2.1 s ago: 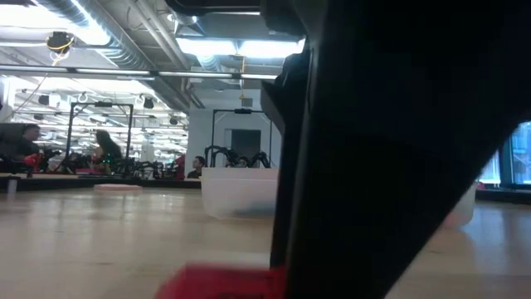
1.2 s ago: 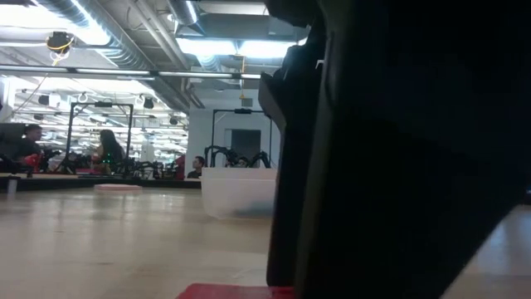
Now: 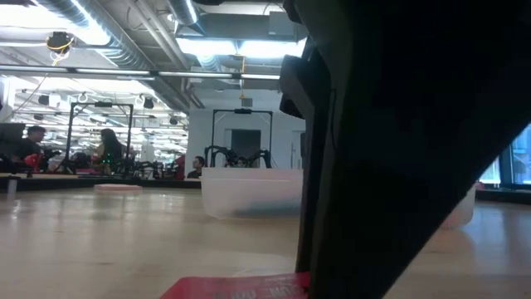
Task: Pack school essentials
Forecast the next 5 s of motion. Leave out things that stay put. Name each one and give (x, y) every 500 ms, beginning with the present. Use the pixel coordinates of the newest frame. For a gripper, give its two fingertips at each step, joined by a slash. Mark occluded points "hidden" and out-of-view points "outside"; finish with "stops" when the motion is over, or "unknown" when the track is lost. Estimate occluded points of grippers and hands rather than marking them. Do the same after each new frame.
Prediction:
red eraser: (261, 294) (261, 293) (278, 268) (263, 178) (282, 125) (304, 248) stops
robot's right gripper: outside outside outside/(336, 297) (313, 144)/(312, 152) (290, 89)/(292, 93) (289, 91)/(288, 92) (299, 73)/(291, 84) (285, 64)/(261, 93) (303, 140)/(264, 157) (319, 202)/(279, 199) (310, 263)/(272, 244)

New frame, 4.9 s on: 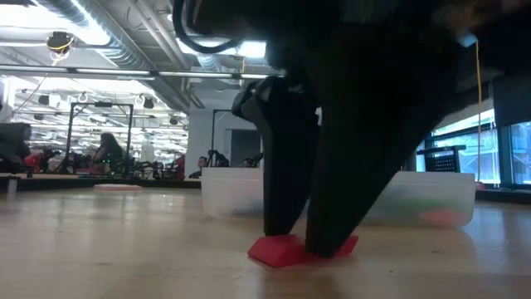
red eraser: (304, 248) (302, 246) (300, 244) (299, 244) (294, 248) (294, 248) (294, 248) (290, 247) (287, 247) (285, 247) (278, 248)
robot's right gripper: (314, 256)/(275, 239) (306, 264)/(277, 248) (289, 251)/(284, 248) (283, 252)/(278, 248) (257, 222)/(240, 214) (323, 244)/(295, 232) (341, 264)/(306, 247) (332, 260)/(310, 249) (325, 258)/(307, 249) (319, 258)/(303, 249) (309, 258)/(295, 249)

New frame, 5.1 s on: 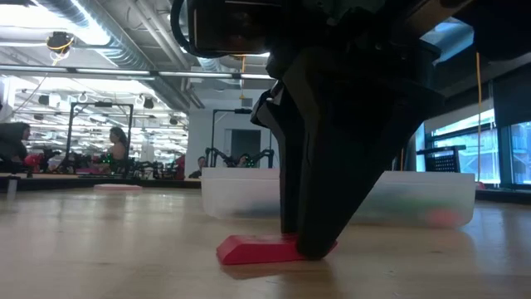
red eraser: (276, 248) (273, 243) (271, 215) (266, 156) (250, 120) (250, 146) (251, 177) (247, 196) (245, 204) stops
robot's left gripper: outside outside outside outside outside outside outside outside outside (151, 10)/outside (164, 50)/(168, 40)
robot's right gripper: (309, 258)/(295, 249) (309, 258)/(296, 249) (280, 212)/(271, 210) (286, 151)/(280, 155) (252, 108)/(252, 114) (267, 141)/(268, 144) (262, 174)/(263, 176) (255, 172)/(258, 176) (253, 154)/(260, 162) (256, 70)/(264, 82) (306, 19)/(313, 26)

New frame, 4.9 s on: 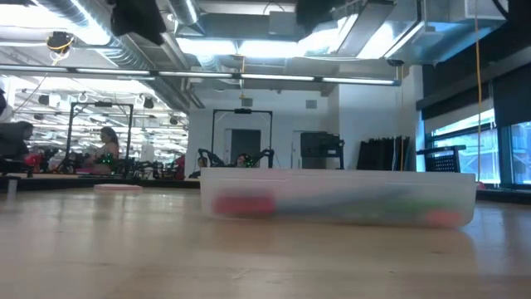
robot's left gripper: (162, 44)/(165, 34) (194, 58)/(197, 50) (230, 82)/(235, 75) (235, 85)/(240, 78) (234, 85)/(239, 78) (234, 85)/(239, 78) (234, 86)/(239, 79) (235, 85)/(239, 78) (239, 78)/(241, 71) (241, 76)/(241, 69) (238, 81)/(240, 76)
robot's right gripper: (301, 28)/(308, 36) (362, 52)/(370, 55) (384, 120)/(394, 120) (396, 160)/(408, 160) (411, 180)/(424, 179) (413, 187)/(426, 188) (405, 182)/(415, 188) (400, 157)/(409, 161) (403, 153)/(411, 158) stops

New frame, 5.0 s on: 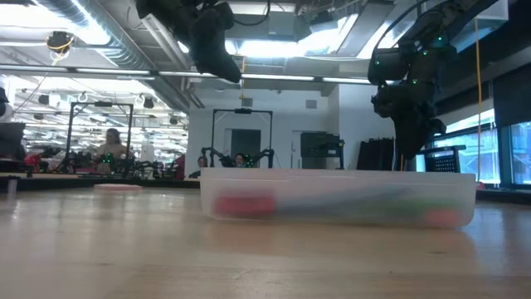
yellow and green crayon box: hidden hidden hidden hidden hidden hidden hidden hidden hidden (383, 140) (363, 96)
robot's right gripper: (399, 152)/(408, 158) (399, 153)/(407, 158) (399, 151)/(419, 161) (408, 173)/(424, 175) (410, 188)/(422, 189) (405, 195)/(416, 195) (406, 198)/(416, 198) (412, 203)/(420, 201) (410, 186)/(417, 186) (382, 147)/(387, 149) (361, 100)/(366, 110)

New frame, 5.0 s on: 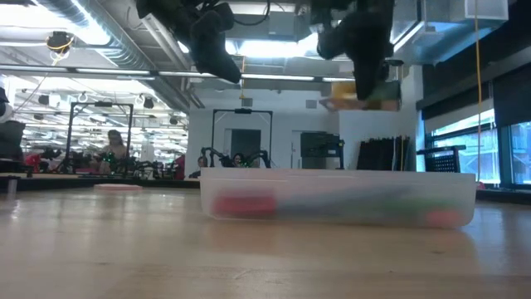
yellow and green crayon box: (363, 96) (331, 71) (344, 132) (358, 159) (353, 159) (348, 168) (343, 176) (339, 183) stops
robot's left gripper: (238, 81)/(240, 77) (245, 63)/(243, 56) (241, 32)/(238, 21) (239, 31)/(237, 21) (239, 31)/(237, 21) (239, 31)/(237, 21) (239, 31)/(237, 21) (239, 31)/(237, 21) (239, 31)/(237, 21) (205, 68)/(210, 62) (122, 116)/(132, 115)
robot's right gripper: (361, 100)/(366, 110) (326, 71)/(329, 93) (342, 138)/(331, 151) (357, 174)/(342, 182) (352, 173)/(340, 182) (349, 172)/(338, 182) (337, 174)/(327, 181) (341, 156)/(329, 168) (296, 71)/(295, 96) (287, 38)/(295, 58) (285, 49)/(295, 65)

